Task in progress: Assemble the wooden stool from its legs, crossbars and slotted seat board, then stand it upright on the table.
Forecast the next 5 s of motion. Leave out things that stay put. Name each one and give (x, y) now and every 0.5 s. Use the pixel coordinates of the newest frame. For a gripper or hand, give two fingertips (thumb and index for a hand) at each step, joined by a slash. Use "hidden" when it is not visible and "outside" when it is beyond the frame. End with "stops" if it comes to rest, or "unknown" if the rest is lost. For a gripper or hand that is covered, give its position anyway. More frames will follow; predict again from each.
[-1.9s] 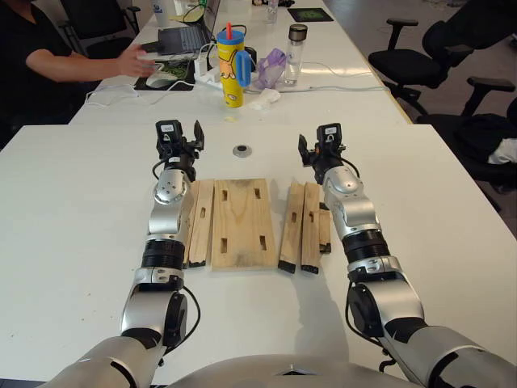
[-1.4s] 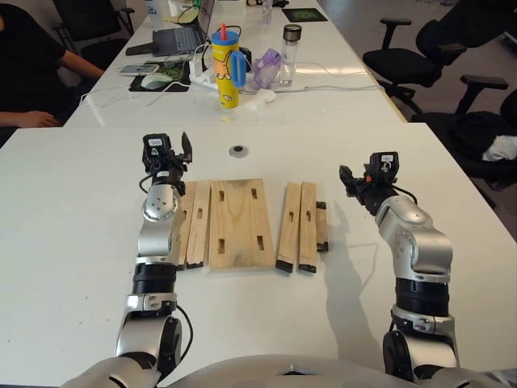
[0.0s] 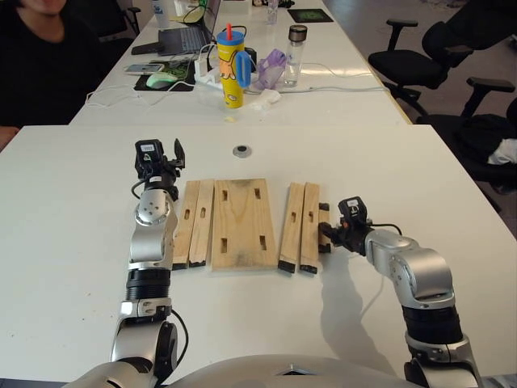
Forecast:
short wooden crossbar with black ends: (325, 228) (329, 219) (331, 217) (344, 213) (314, 182) (281, 158) (272, 164) (259, 163) (221, 164) (183, 165) (185, 175)
left gripper: (149, 141)/(177, 138) (151, 141)/(178, 139) (155, 142)/(182, 140) (155, 144)/(182, 141) (206, 135)/(223, 135) (252, 130)/(260, 132) (262, 130)/(270, 132) (253, 133)/(259, 135) (208, 137)/(215, 139) (164, 140)/(172, 143) (170, 153)/(178, 155)
right gripper: (319, 226)/(338, 223) (323, 216)/(339, 214) (319, 221)/(337, 217) (336, 216)/(351, 213) (308, 187)/(322, 183) (276, 166)/(290, 160) (266, 172)/(280, 164) (266, 171)/(280, 163) (285, 176)/(298, 170) (303, 181)/(317, 176) (298, 180)/(312, 175)
hand on the left: (15, 128)/(18, 133) (12, 130)/(15, 135) (16, 126)/(18, 131) (47, 119)/(53, 124) (65, 112)/(71, 117) (73, 107)/(78, 111) (61, 112)/(67, 117) (33, 120)/(40, 125) (54, 111)/(60, 116) (74, 103)/(80, 108) (60, 80)/(60, 80)
hand on the right: outside outside outside (110, 58)/(121, 59) (122, 67)/(140, 60) (132, 73)/(154, 61) (132, 70)/(152, 60) (132, 58)/(145, 54) (133, 60)/(149, 58) (135, 63)/(153, 62) (137, 63)/(152, 62)

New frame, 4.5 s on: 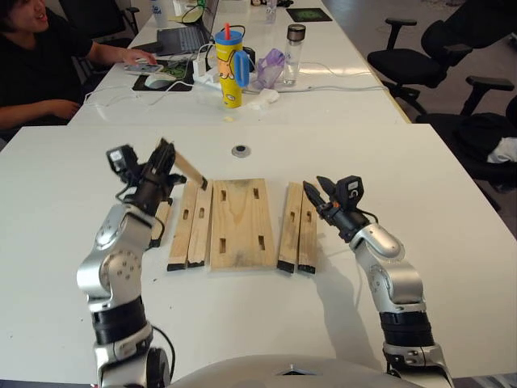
short wooden crossbar with black ends: (183, 165) (185, 175) (187, 185) (189, 195) stops
smartphone in white case: (143, 69) (143, 69) (143, 69) (143, 69) (143, 69) (142, 69) (140, 69) (145, 70) (139, 43) (141, 37) (141, 41)
left gripper: (164, 140)/(172, 143) (170, 153)/(178, 155) (175, 166)/(183, 166) (181, 179)/(189, 178) (169, 163)/(188, 166) (174, 152)/(196, 154) (183, 141)/(205, 143) (186, 138)/(208, 141) (177, 115)/(200, 118) (178, 126)/(202, 127) (174, 127)/(197, 131)
right gripper: (303, 181)/(317, 176) (298, 180)/(312, 175) (293, 179)/(307, 175) (288, 179)/(302, 174) (286, 180)/(299, 175) (283, 180)/(296, 175) (280, 179)/(293, 174) (277, 179)/(290, 174) (275, 179)/(288, 174) (275, 176)/(288, 171) (280, 175)/(293, 170)
hand on the left: (74, 103)/(80, 108) (60, 80)/(60, 80) (45, 57)/(40, 53) (31, 34)/(20, 26) (20, 30)/(13, 19) (38, 54)/(36, 49) (63, 85)/(66, 87) (78, 99)/(83, 103) (119, 59)/(125, 66) (137, 46)/(144, 51) (134, 48)/(141, 54)
hand on the right: (135, 63)/(153, 62) (137, 63)/(152, 62) (138, 62)/(151, 62) (140, 61)/(149, 61) (143, 59)/(153, 60) (139, 62)/(153, 61) (133, 65)/(152, 62) (136, 76)/(155, 65) (128, 47)/(148, 46) (134, 36)/(150, 41) (137, 37)/(151, 45)

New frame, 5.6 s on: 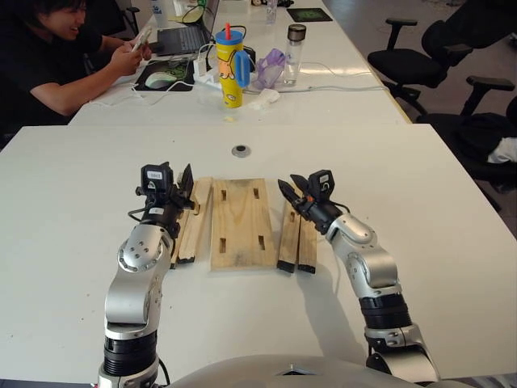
short wooden crossbar with black ends: (189, 195) (190, 194) (196, 187) (225, 155) (254, 123) (271, 134) (269, 132) (272, 141) (327, 112) (308, 108) (277, 146)
slotted wooden stool leg: (196, 220) (196, 220) (205, 214) (247, 187) (288, 159) (303, 174) (301, 171) (308, 180) (355, 143) (340, 139) (317, 167)
left gripper: (168, 162)/(190, 163) (176, 171)/(190, 171) (186, 170)/(195, 170) (208, 128)/(218, 134) (229, 87)/(241, 97) (246, 95)/(258, 106) (245, 92)/(257, 103) (188, 47)/(198, 60) (240, 172)/(255, 190) (265, 236)/(268, 268) (250, 236)/(253, 264)
right gripper: (278, 179)/(290, 175) (277, 179)/(289, 174) (282, 173)/(292, 170) (314, 143)/(309, 151) (346, 113)/(326, 132) (337, 120)/(317, 126) (338, 126)/(325, 129) (343, 133)/(328, 136) (390, 108)/(382, 113) (371, 101)/(364, 105) (333, 133)/(330, 128)

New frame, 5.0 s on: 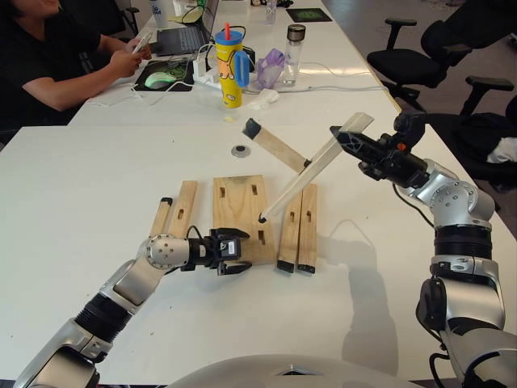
short wooden crossbar with black ends: (277, 146) (259, 176) (246, 193) (241, 206) (240, 199) (236, 189) stops
slotted wooden stool leg: (317, 167) (300, 184) (290, 193) (285, 200) (281, 193) (276, 180) stops
slotted wooden stool leg: (292, 227) (292, 227) (292, 227) (292, 227) (292, 227) (292, 227) (292, 227) (292, 227) (291, 226) (287, 220) (287, 217)
slotted wooden seat board: (242, 220) (240, 219) (241, 218) (243, 217) (242, 212) (236, 201) stops
smartphone in white case: (142, 44) (135, 57) (137, 69) (141, 72) (142, 77) (139, 76) (136, 72) (138, 68) stops
left gripper: (250, 236)/(253, 264) (249, 234)/(250, 263) (249, 233)/(250, 261) (252, 229)/(255, 256) (251, 222)/(258, 248) (245, 213)/(253, 238) (239, 212)/(247, 238) (232, 226)/(240, 253) (240, 243)/(247, 273) (249, 247)/(258, 275) (250, 247)/(259, 275)
right gripper: (333, 133)/(330, 128) (307, 160)/(305, 149) (290, 177)/(287, 161) (279, 197)/(277, 174) (277, 194)/(280, 172) (296, 198)/(302, 180) (303, 212)/(318, 205) (289, 240)/(305, 230) (284, 253)/(299, 238) (295, 244)/(309, 227) (285, 215)/(302, 204)
hand on the left: (134, 51)/(144, 55) (123, 53)/(128, 61) (96, 69)/(102, 78) (34, 116)/(43, 127) (62, 122)/(69, 127) (79, 112)/(83, 118) (76, 108)/(80, 114) (77, 104)/(81, 109) (71, 110)/(77, 116) stops
hand on the right: (138, 40)/(150, 52) (128, 52)/(147, 62) (123, 66)/(142, 64) (109, 64)/(120, 62) outside outside outside outside outside outside outside

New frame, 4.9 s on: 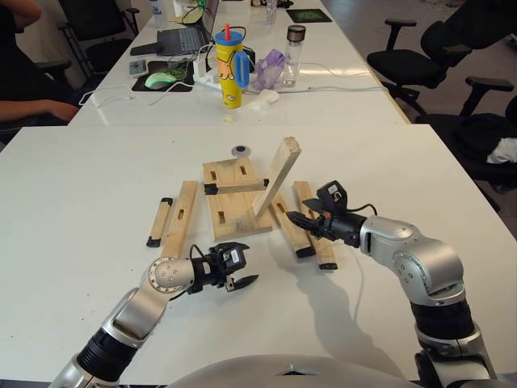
slotted wooden stool leg: (287, 217) (287, 217) (299, 177) (310, 136) (311, 89) (276, 101) (259, 144) (260, 171) (259, 175) (223, 187) (187, 176)
smartphone in white case: (138, 68) (138, 68) (141, 56) (144, 45) (147, 37) (141, 36) stops
left gripper: (250, 247)/(258, 276) (251, 244)/(259, 272) (254, 237)/(263, 266) (256, 231)/(267, 260) (258, 224)/(270, 255) (223, 156)/(231, 175) (214, 125)/(232, 138) (234, 120)/(237, 129) (233, 136)/(236, 145) (199, 155)/(204, 165) (163, 146)/(169, 155)
right gripper: (286, 213)/(302, 201) (283, 222)/(300, 213) (293, 191)/(312, 184) (303, 159)/(323, 155) (303, 125)/(325, 123) (293, 155)/(306, 143) (290, 196)/(298, 177) (292, 213)/(296, 193) (292, 211)/(295, 192) (303, 234)/(302, 218) (283, 231)/(290, 216)
hand on the left: (73, 108)/(78, 113) (74, 106)/(78, 112) (99, 85)/(104, 92) (125, 64)/(130, 73) (145, 48)/(149, 57) (134, 42)/(144, 50) stops
hand on the right: outside (82, 44)/(90, 39) (102, 42)/(114, 41) (122, 39)/(138, 43) (139, 38)/(156, 45) (138, 38)/(151, 45) stops

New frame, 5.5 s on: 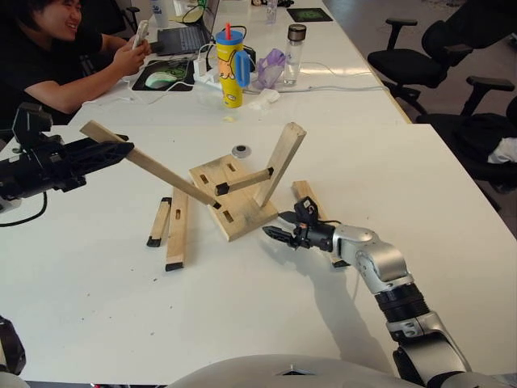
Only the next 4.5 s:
short wooden crossbar with black ends: (244, 181) (244, 181) (244, 181) (246, 179) (248, 177) (252, 174) (262, 169) (266, 168) (272, 167) (278, 164)
slotted wooden stool leg: (279, 164) (279, 164) (279, 164) (282, 165) (285, 165) (290, 164) (298, 161) (305, 161) (310, 159) (313, 155)
slotted wooden stool leg: (150, 165) (171, 175) (191, 177) (198, 181) (204, 185) (212, 183) (222, 172) (227, 167) (234, 164) (244, 162)
slotted wooden seat board: (233, 196) (233, 196) (233, 196) (237, 194) (241, 191) (247, 188) (255, 184) (261, 183) (266, 182) (270, 181)
smartphone in white case: (141, 36) (141, 36) (141, 36) (141, 37) (142, 38) (143, 40) (146, 42) stops
left gripper: (128, 137)/(134, 145) (151, 150)/(159, 159) (174, 152)/(183, 163) (185, 158)/(194, 174) (196, 164)/(205, 184) (207, 163)/(216, 185) (220, 152)/(226, 170) (224, 147)/(230, 165) (232, 143)/(238, 160) (245, 141)/(253, 155)
right gripper: (263, 228)/(278, 214) (260, 227)/(272, 213) (245, 215)/(258, 204) (245, 219)/(258, 208) (245, 223)/(257, 212) (245, 230)/(255, 219) (242, 240)/(251, 229) (248, 221)/(257, 212) (252, 207)/(263, 198) (250, 211)/(260, 201)
hand on the right: (138, 40)/(150, 47) (138, 40)/(150, 48) (138, 40)/(149, 48) (139, 41)/(150, 49) (139, 42)/(151, 50) (141, 44)/(153, 52) (143, 46)/(155, 54) stops

